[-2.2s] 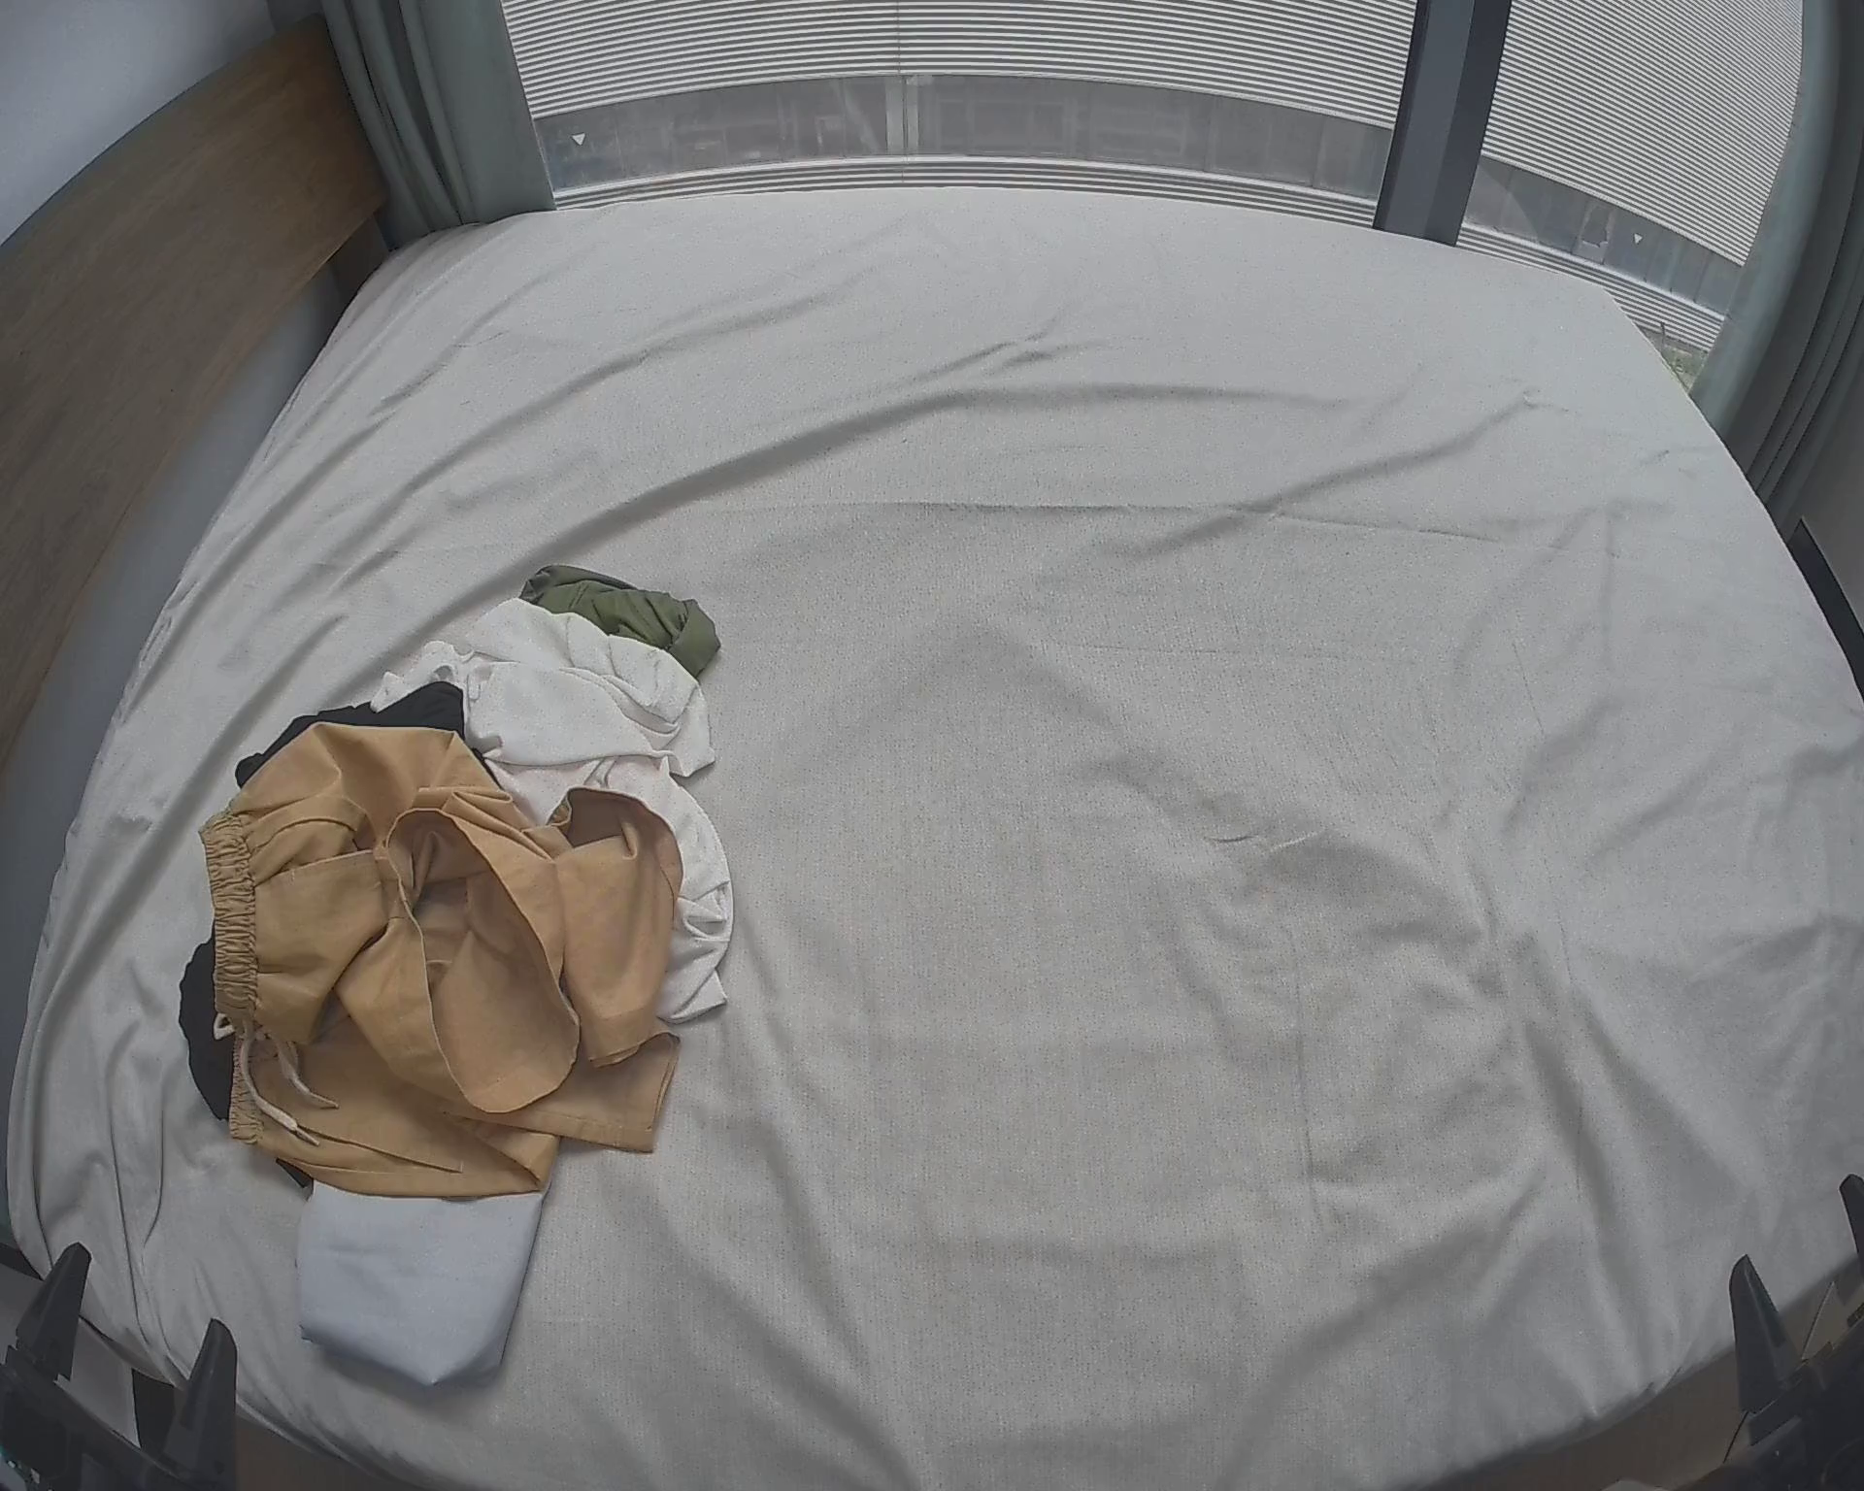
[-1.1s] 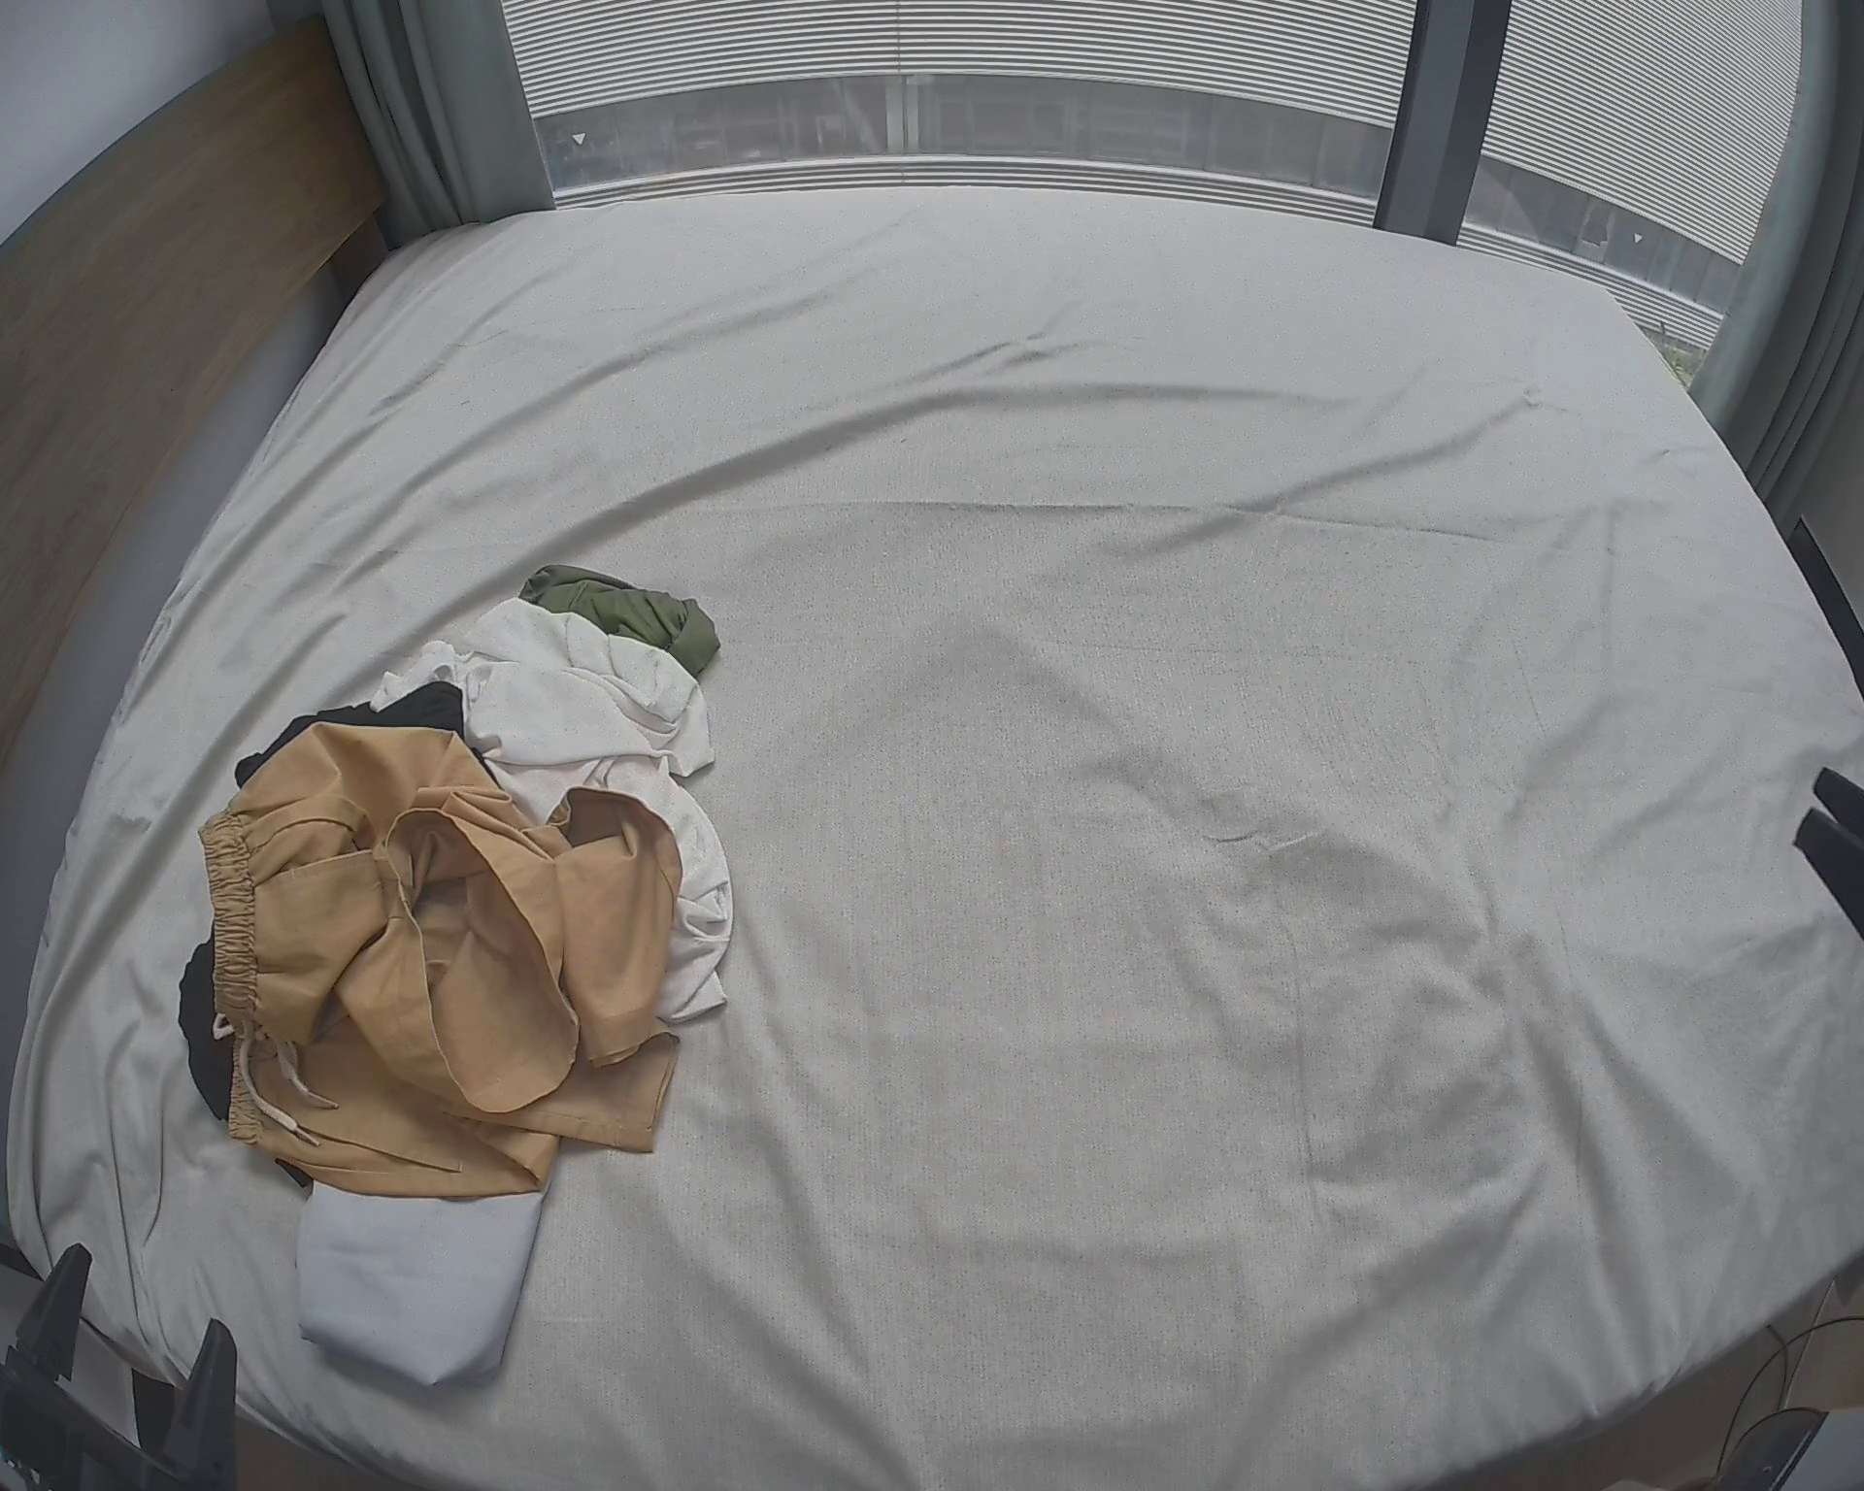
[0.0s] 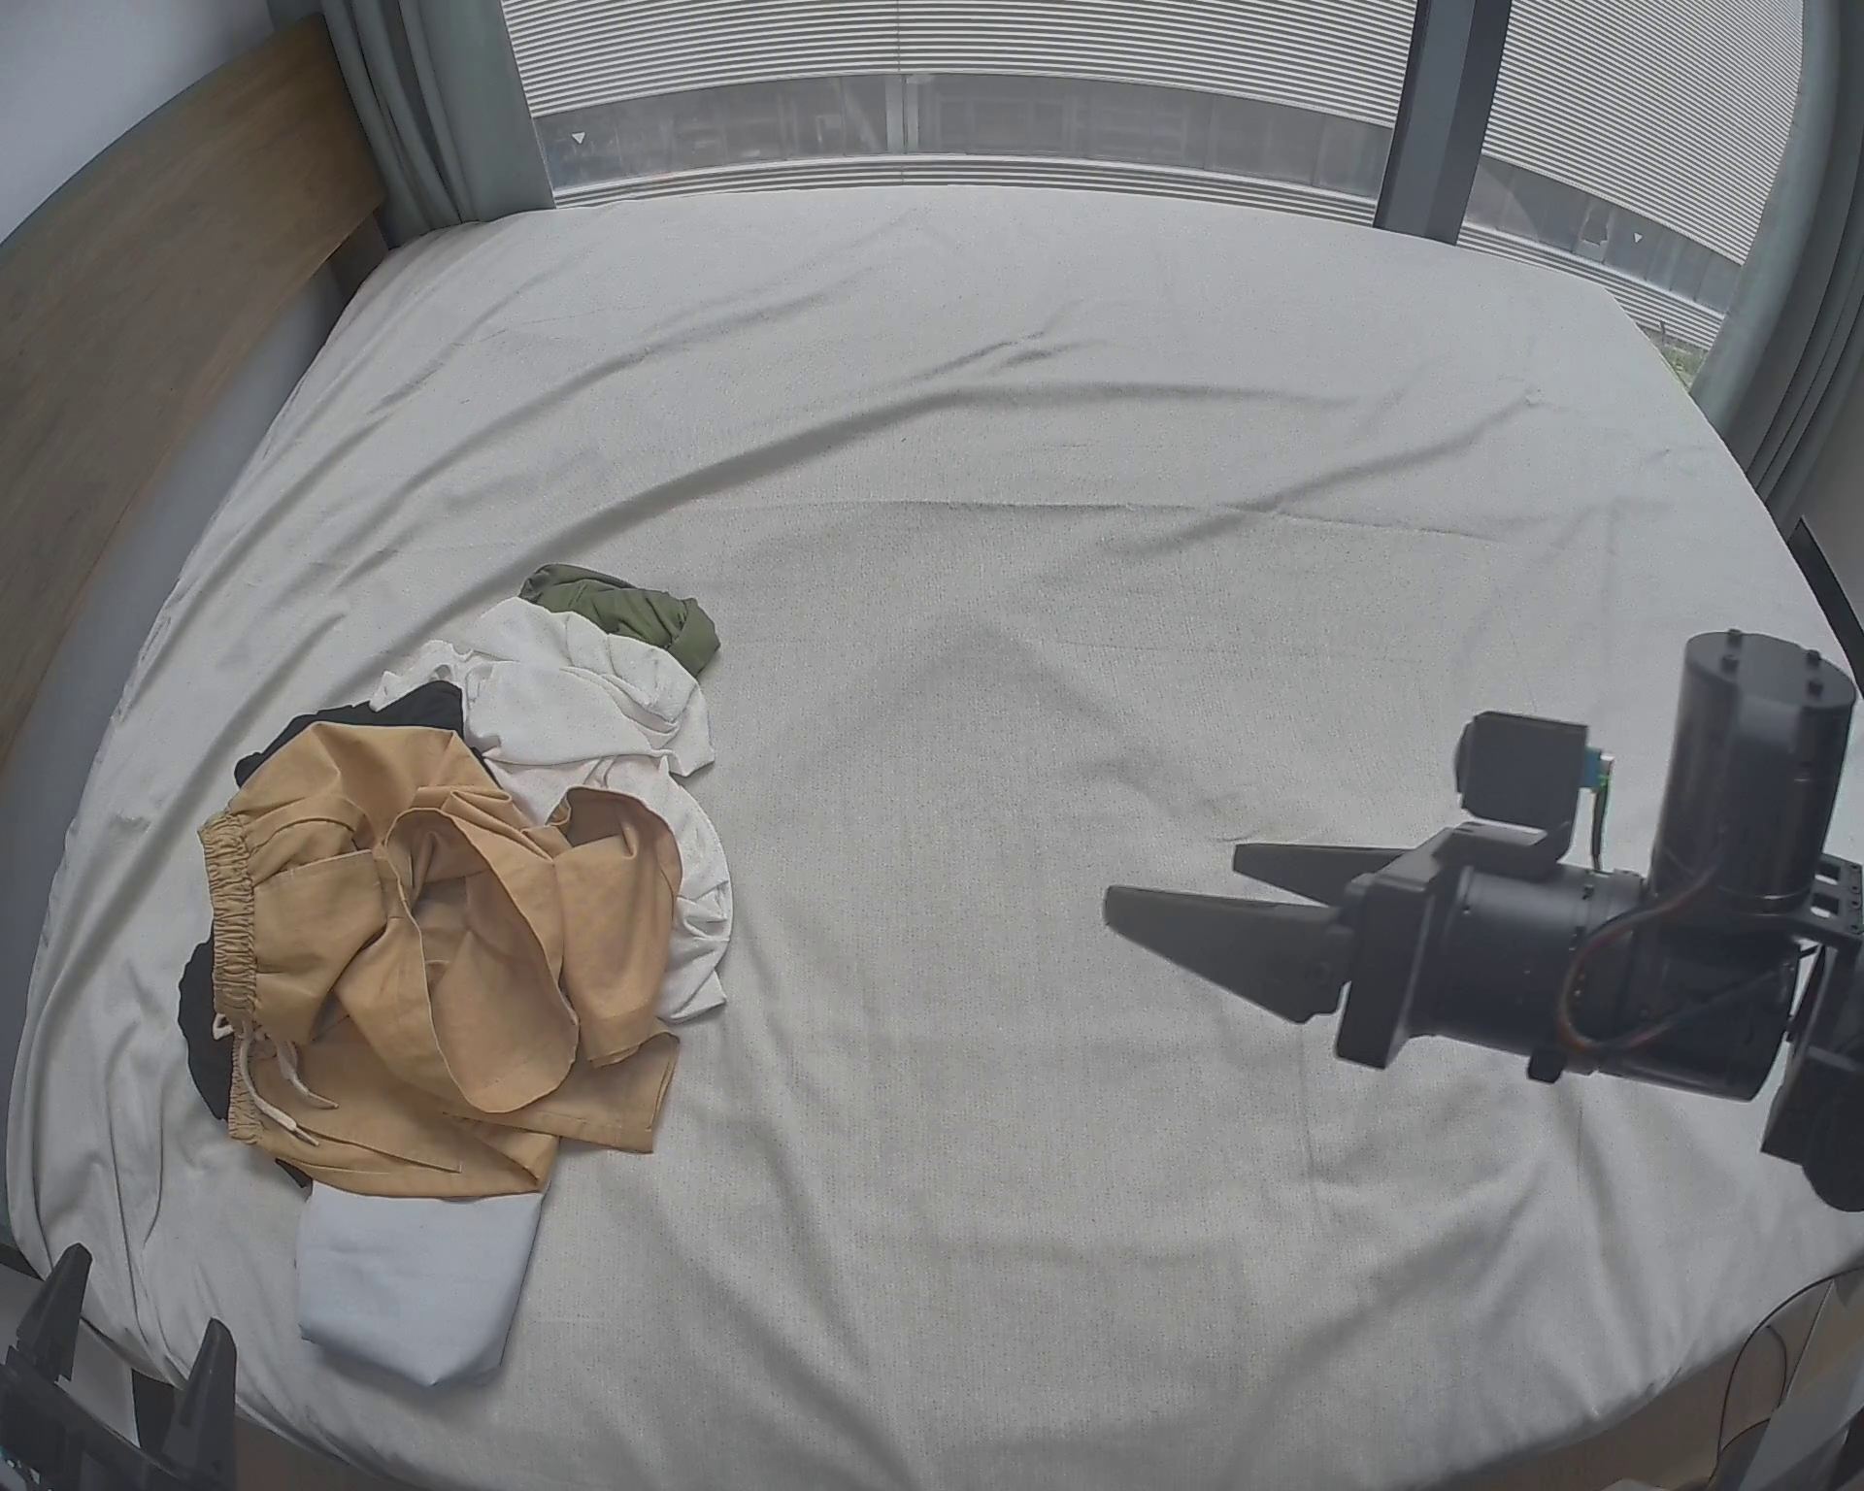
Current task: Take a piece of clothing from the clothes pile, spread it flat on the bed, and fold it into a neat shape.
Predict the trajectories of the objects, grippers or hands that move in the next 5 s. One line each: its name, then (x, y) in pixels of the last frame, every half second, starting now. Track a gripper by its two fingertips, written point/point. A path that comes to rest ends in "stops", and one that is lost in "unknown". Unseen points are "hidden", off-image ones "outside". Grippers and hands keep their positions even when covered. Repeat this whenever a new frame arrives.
tan drawstring shorts: (440, 967) (440, 967) (440, 967) (440, 967) (440, 967) (441, 967) (442, 967) (445, 967) (457, 970) (495, 970) (527, 976)
robot's right gripper: (1096, 889)/(1227, 846) (885, 937)/(1039, 888) (730, 1032)/(883, 973) (629, 1092)/(771, 1036) (570, 1146)/(703, 1096) (543, 1140)/(673, 1102) (565, 1132)/(643, 1110) (620, 1137)/(627, 1135) (668, 1156)/(676, 1154) (757, 1156)/(765, 1154) (851, 1148)/(860, 1146)

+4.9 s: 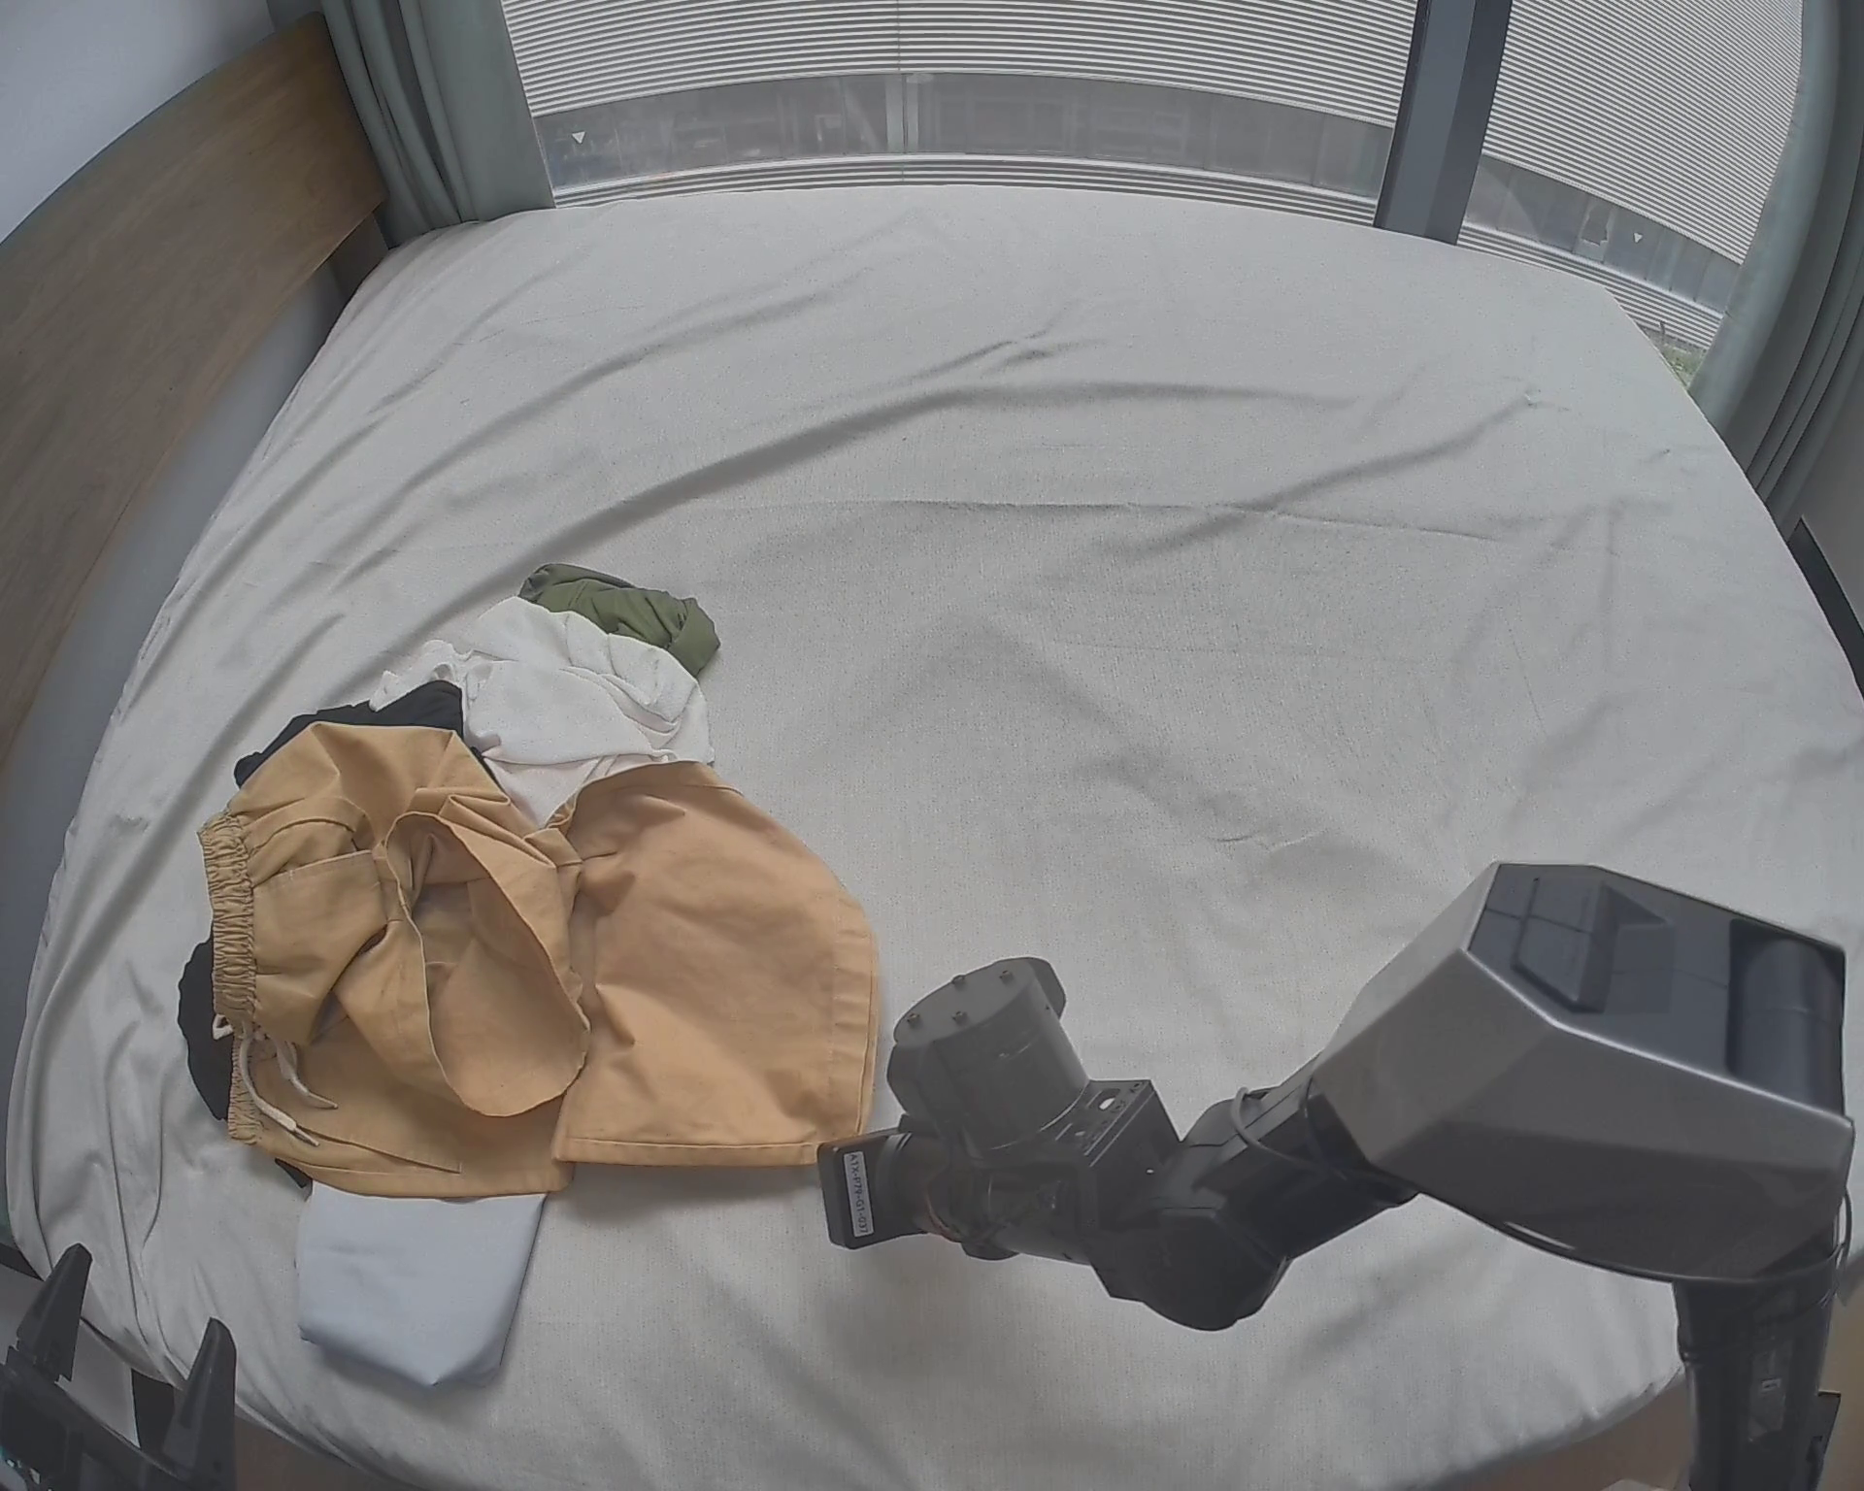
tan drawstring shorts: (516, 970) (571, 1002) (629, 1028) (680, 1059) (742, 1095) (813, 1133) (880, 1159) (941, 1185) (965, 1194) (989, 1203) (1013, 1211)
robot's right gripper: (834, 1145)/(842, 1143) (953, 1172)/(961, 1170) (1029, 1164)/(1037, 1162) (1090, 1206)/(1098, 1204) (1186, 1224)/(1194, 1223) (1259, 1232)/(1266, 1230) (1339, 1247)/(1346, 1246) (1395, 1268)/(1401, 1267) (1422, 1281)/(1429, 1280) (1450, 1279)/(1456, 1278) (1460, 1290)/(1467, 1289)

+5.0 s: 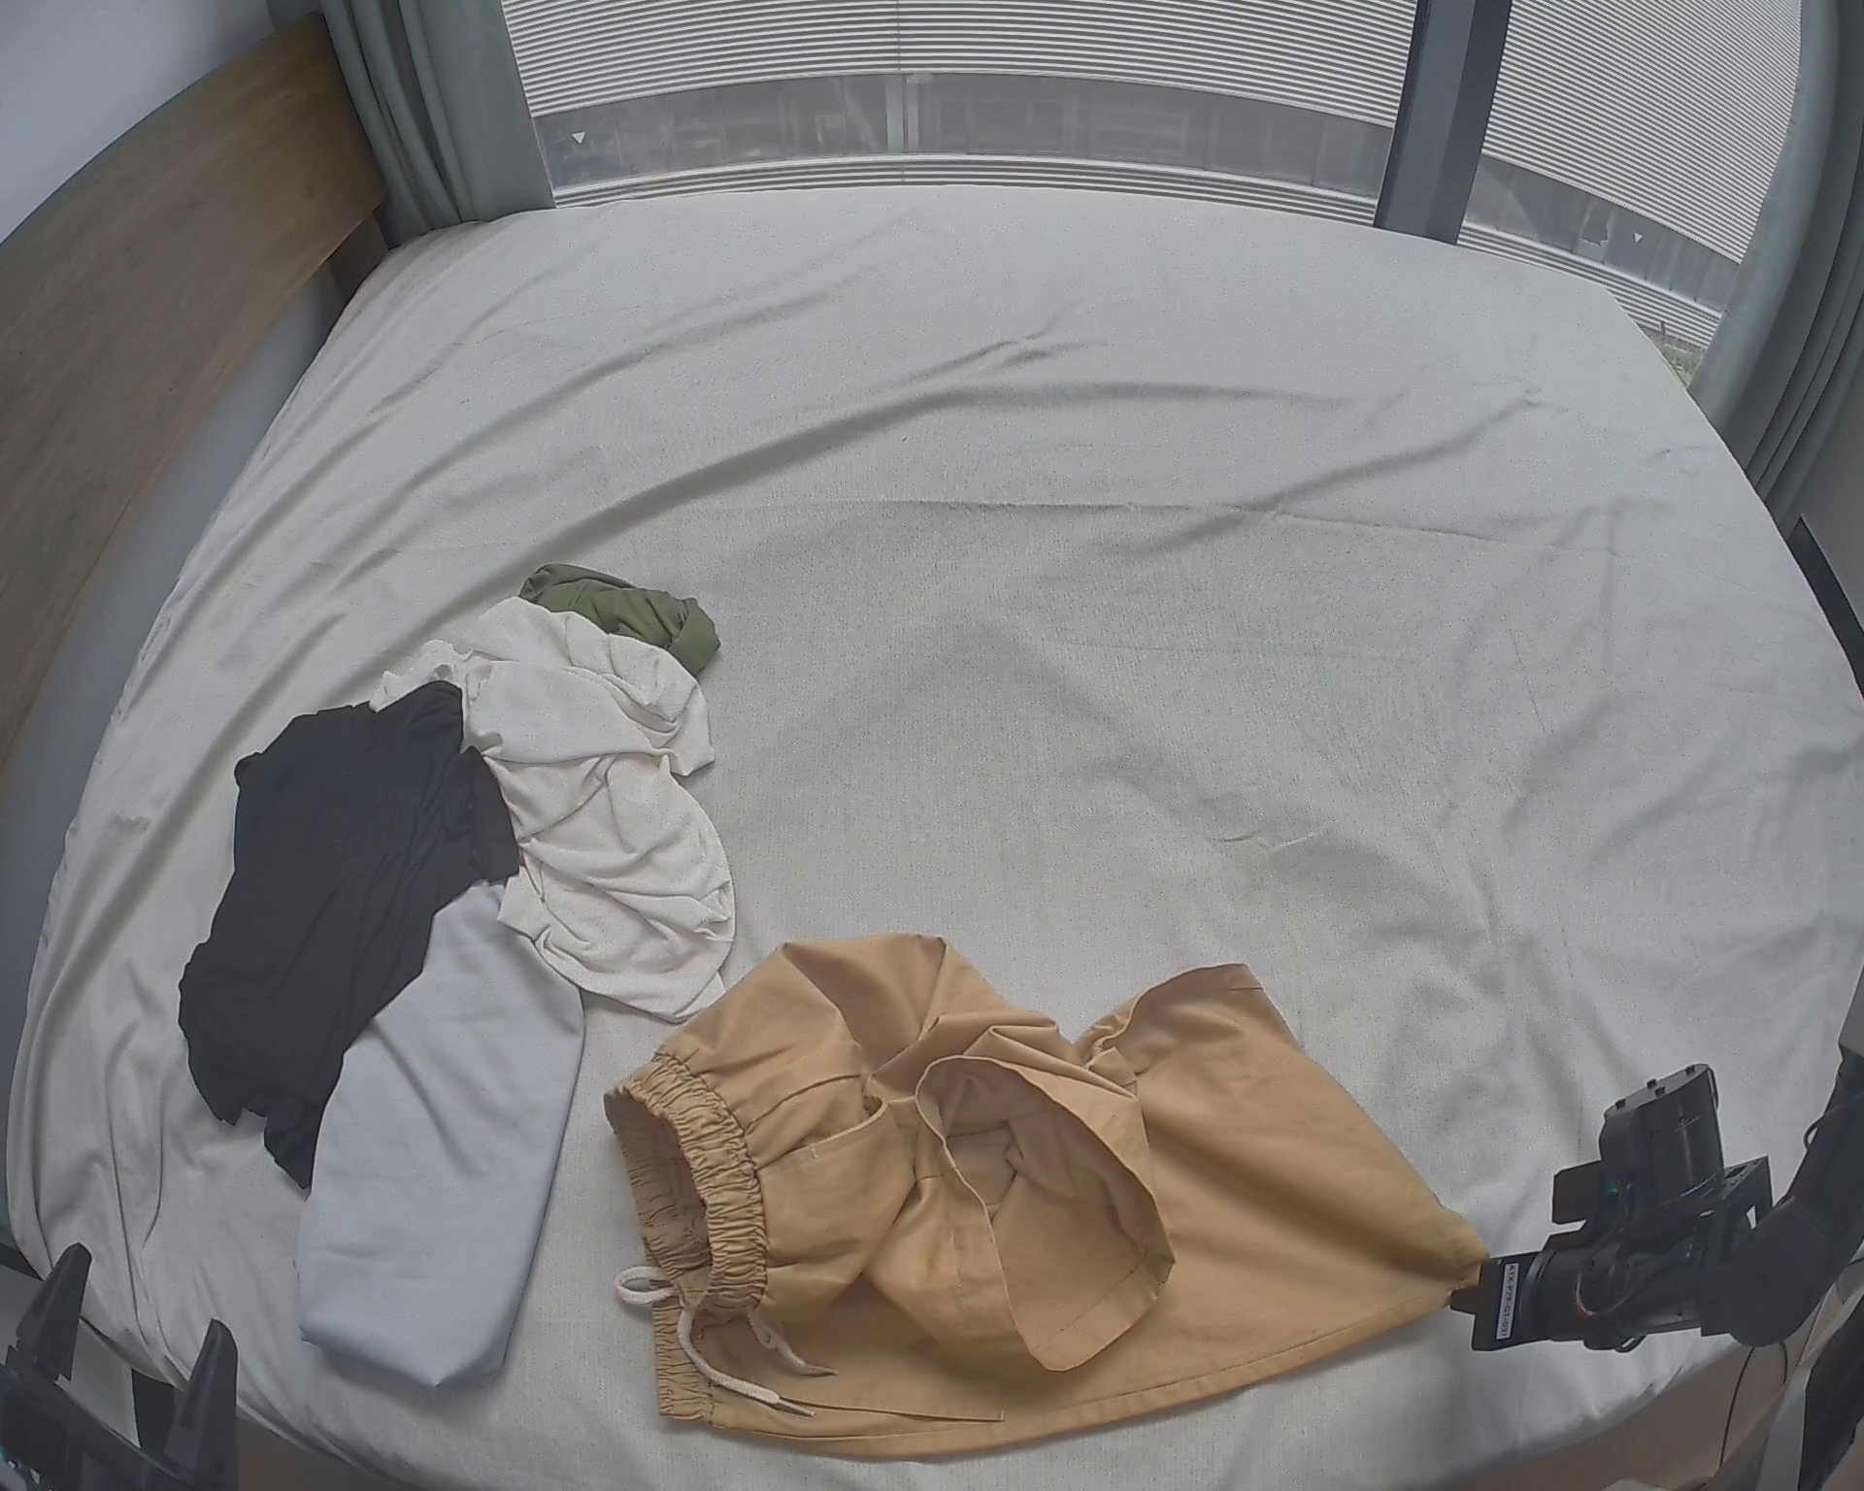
robot's right gripper: (1460, 1290)/(1467, 1289) (1399, 1248)/(1508, 1231) (1339, 1161)/(1443, 1110) (1182, 1133)/(1268, 1045) (1058, 1172)/(1136, 1081) (1016, 1245)/(1099, 1142) (916, 1248)/(1007, 1154) (875, 1210)/(973, 1129) (917, 1164)/(958, 1134) (962, 1133)/(967, 1129) (1094, 1104)/(1098, 1100)

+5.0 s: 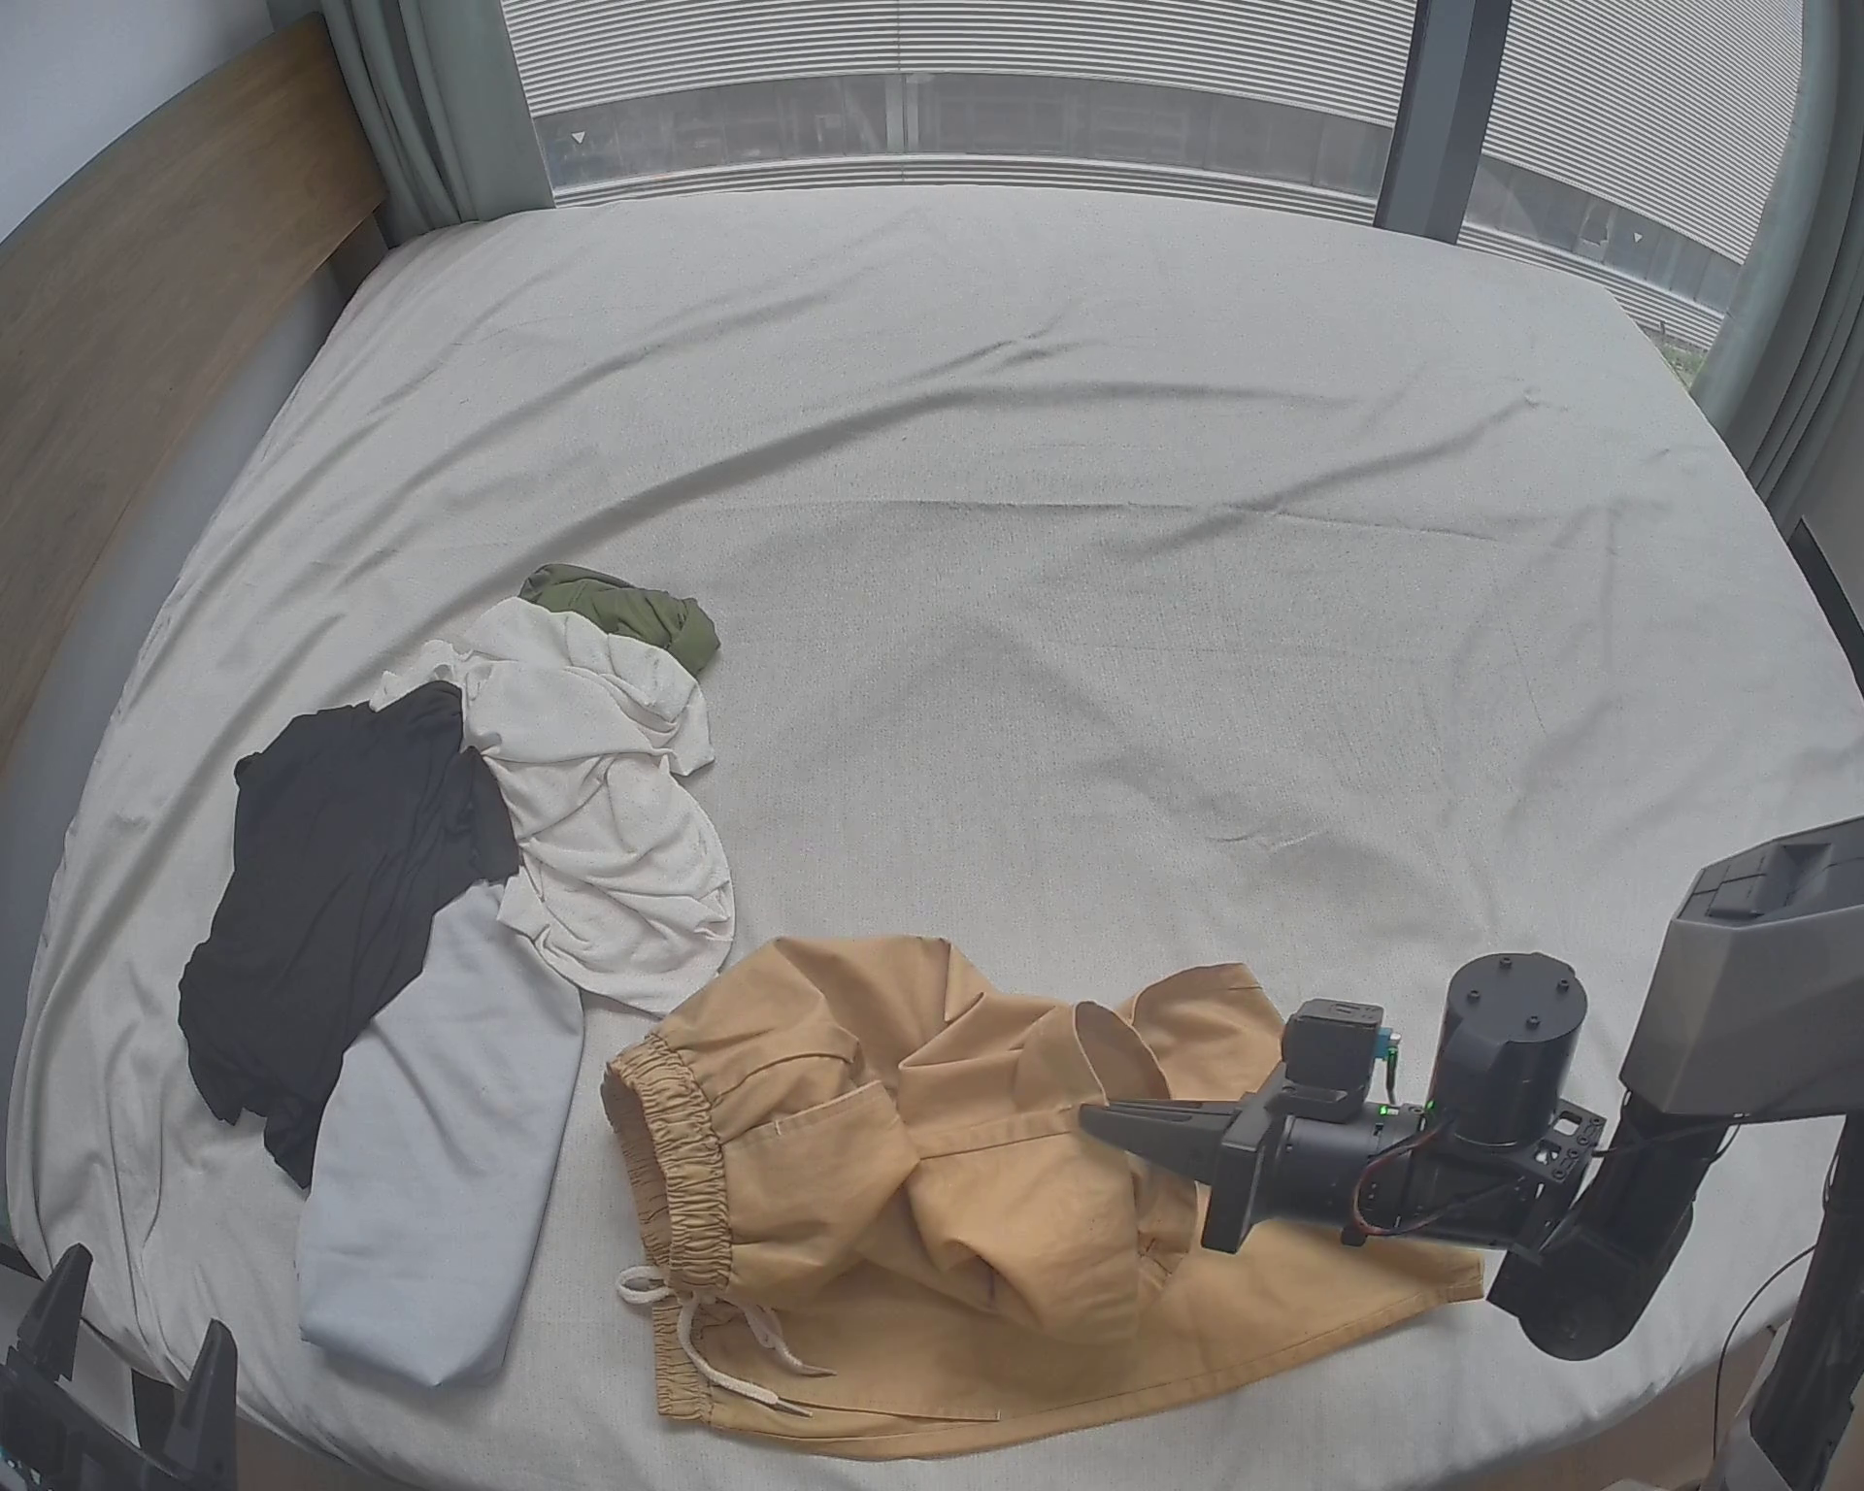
robot's left gripper: (86, 1247)/(216, 1324) (85, 1247)/(216, 1324) (85, 1247)/(217, 1324) (85, 1247)/(217, 1324) (85, 1247)/(216, 1324) (85, 1247)/(216, 1324) (85, 1247)/(216, 1324) (85, 1247)/(217, 1324) (83, 1241)/(217, 1325) outside/(12, 1092) (95, 634)/(100, 653)
robot's right gripper: (1094, 1104)/(1098, 1100) (1225, 1074)/(1228, 1072) (1262, 1114)/(1264, 1112) (1213, 1156)/(1249, 1110) (1160, 1170)/(1202, 1113) (1107, 1185)/(1155, 1119) (1122, 1159)/(1131, 1147) (1128, 1144)/(1131, 1141) (1163, 1077)/(1166, 1073) (1187, 1040)/(1190, 1037) (1208, 999)/(1211, 995)

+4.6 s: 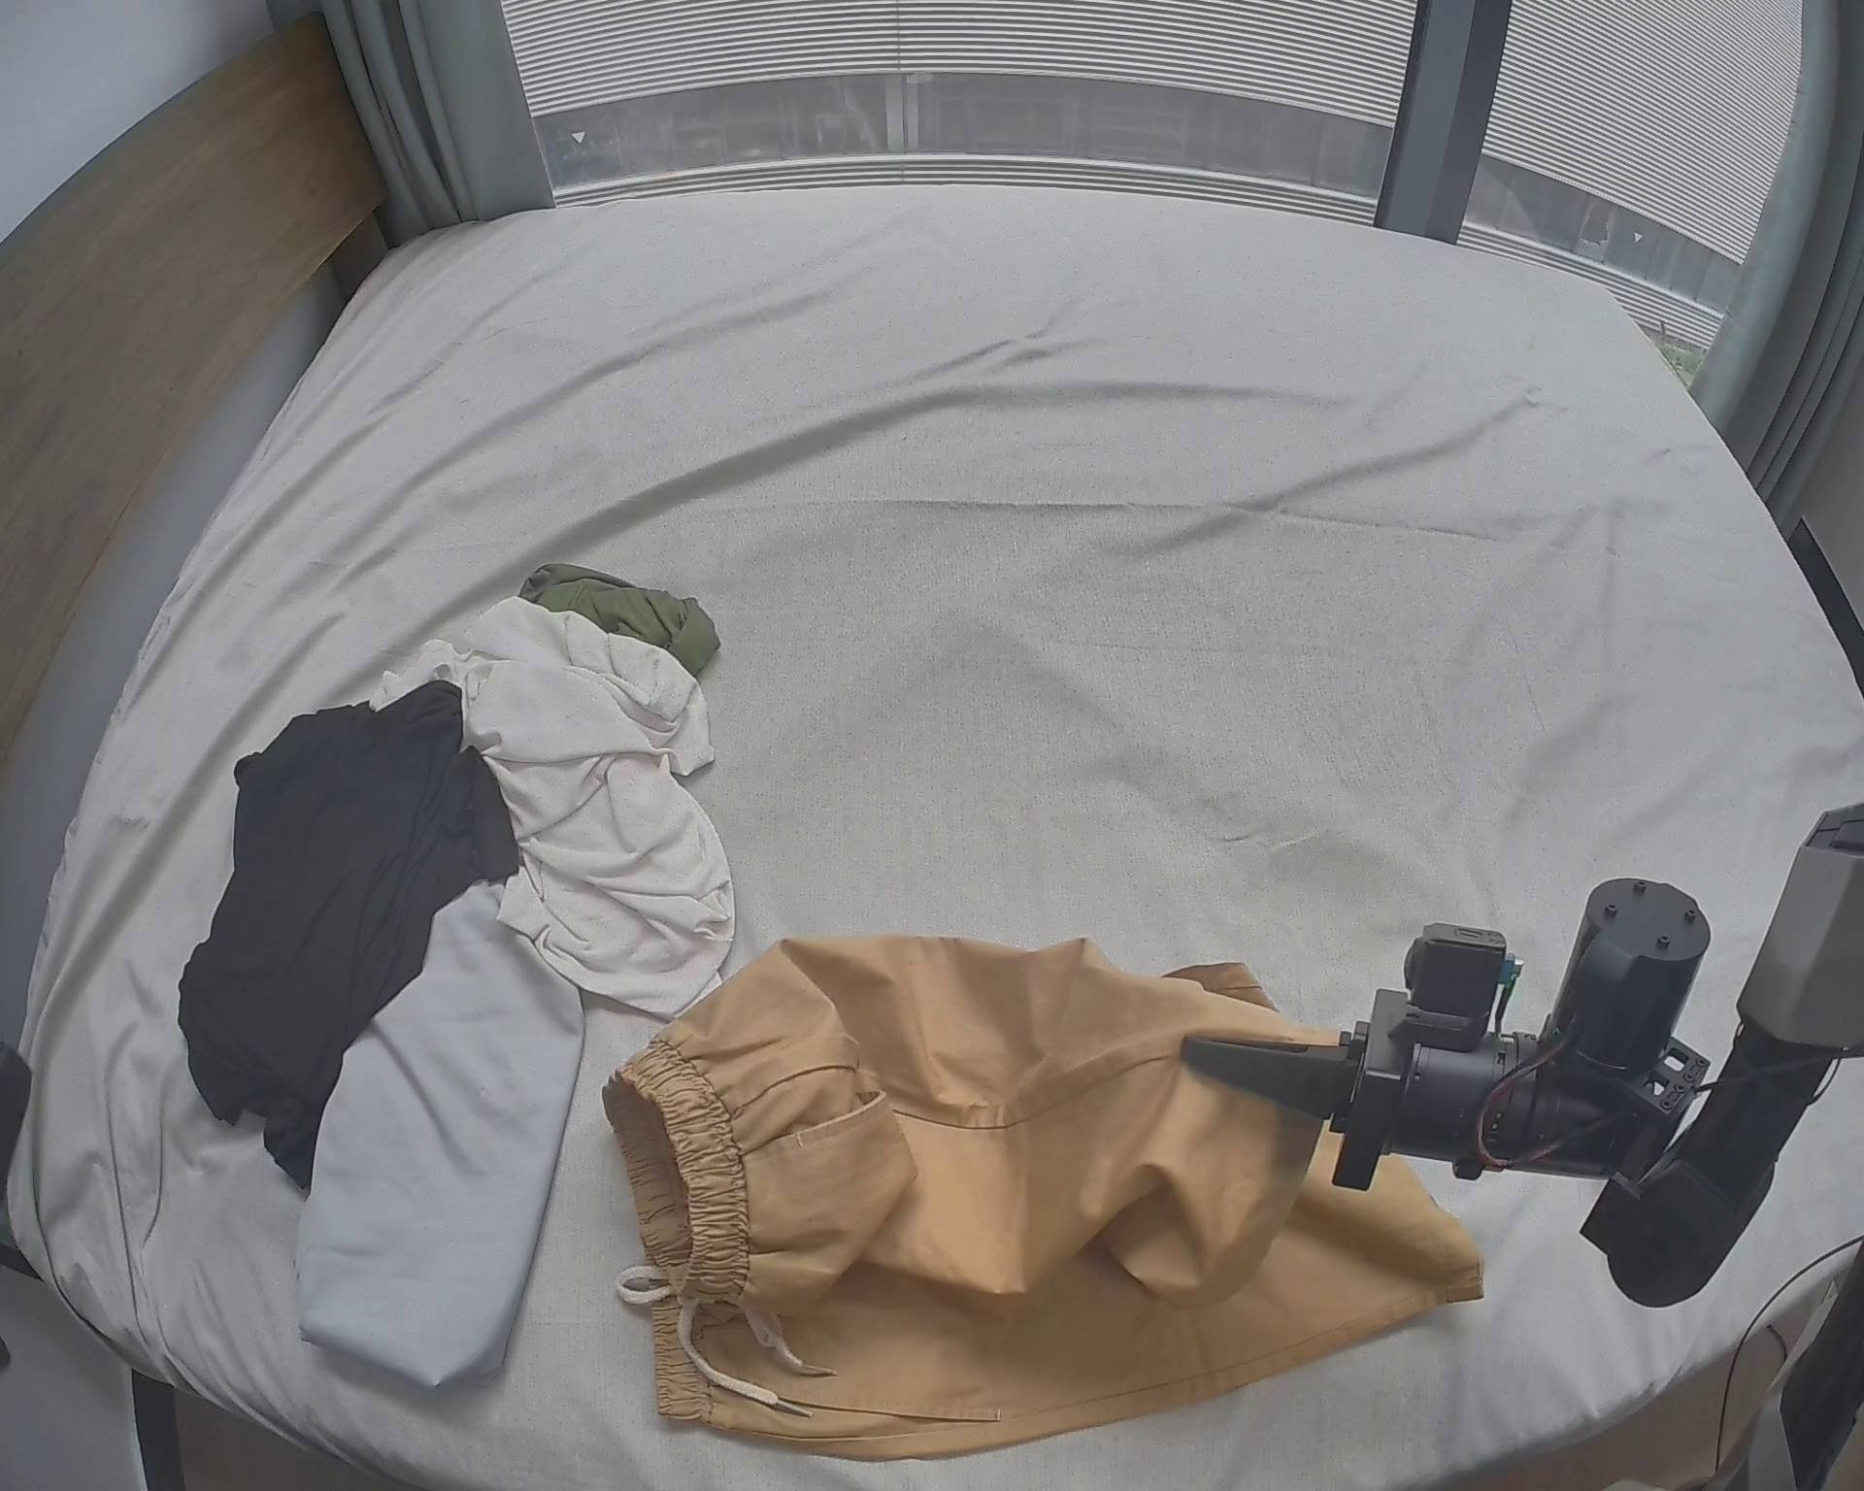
robot's left gripper: outside/(12, 1022) (148, 607)/(163, 617) (317, 761)/(392, 812) (502, 878)/(608, 913) (559, 1041)/(661, 1082) (565, 1086)/(664, 1120) (581, 1126)/(685, 1159) (601, 1163)/(709, 1189) (636, 1156)/(744, 1172) (732, 1135)/(838, 1144) (768, 1133)/(875, 1138)
robot's right gripper: (1190, 1035)/(1192, 1031) (1218, 983)/(1221, 980) (1231, 958)/(1234, 955) (1236, 945)/(1239, 942) (1234, 949)/(1237, 946) (1238, 946)/(1241, 943) (1239, 946)/(1242, 943) (1237, 949)/(1240, 946) (1236, 949)/(1240, 946) (1240, 945)/(1243, 942) (1252, 930)/(1255, 927)

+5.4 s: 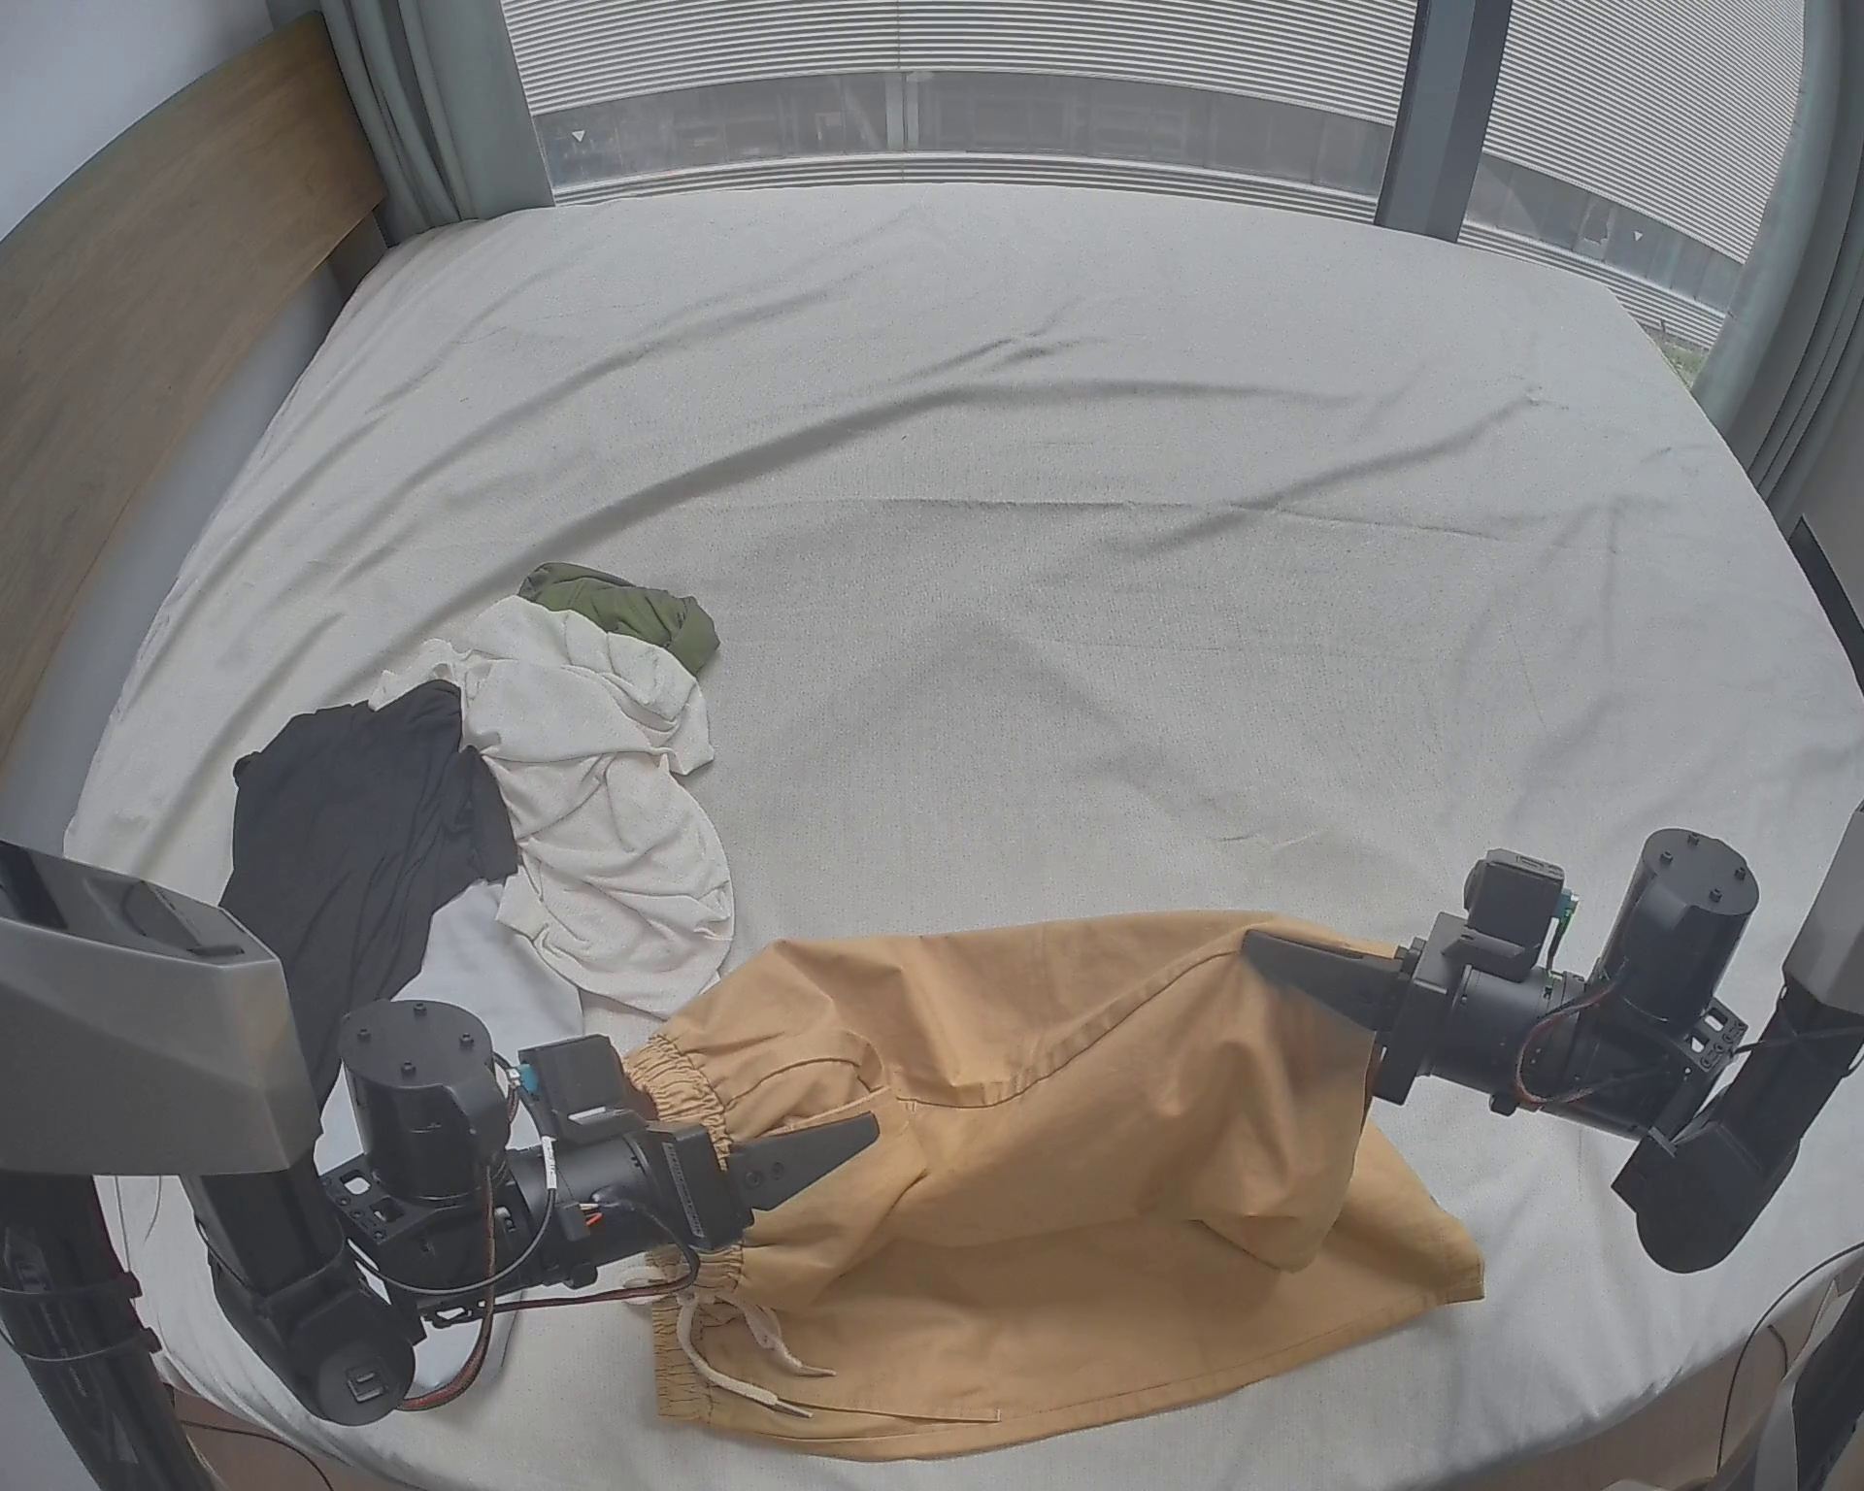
tan drawstring shorts: (1028, 1179) (1031, 1178) (1035, 1164) (1037, 1143) (1037, 1126) (1032, 1096) (1037, 1059) (1047, 1025) (1060, 1003) (1054, 981) (1051, 978)
robot's left gripper: (761, 1118)/(867, 1121) (787, 1111)/(818, 1111) (797, 1066)/(803, 1066) (769, 965)/(775, 965) (746, 962)/(753, 964) (693, 851)/(699, 851) (695, 832)/(700, 834) (649, 794)/(654, 796) (647, 803)/(652, 806) (634, 756)/(638, 759) (619, 751)/(623, 754)
robot's right gripper: (1252, 931)/(1255, 928) (1252, 932)/(1255, 929) (1261, 916)/(1264, 914) (1299, 852)/(1302, 850) (1324, 814)/(1326, 812) (1363, 765)/(1365, 764) (1417, 706)/(1418, 705) (1499, 639)/(1500, 639) (1547, 606)/(1547, 606) (1568, 595)/(1568, 595) (1568, 604)/(1568, 604)

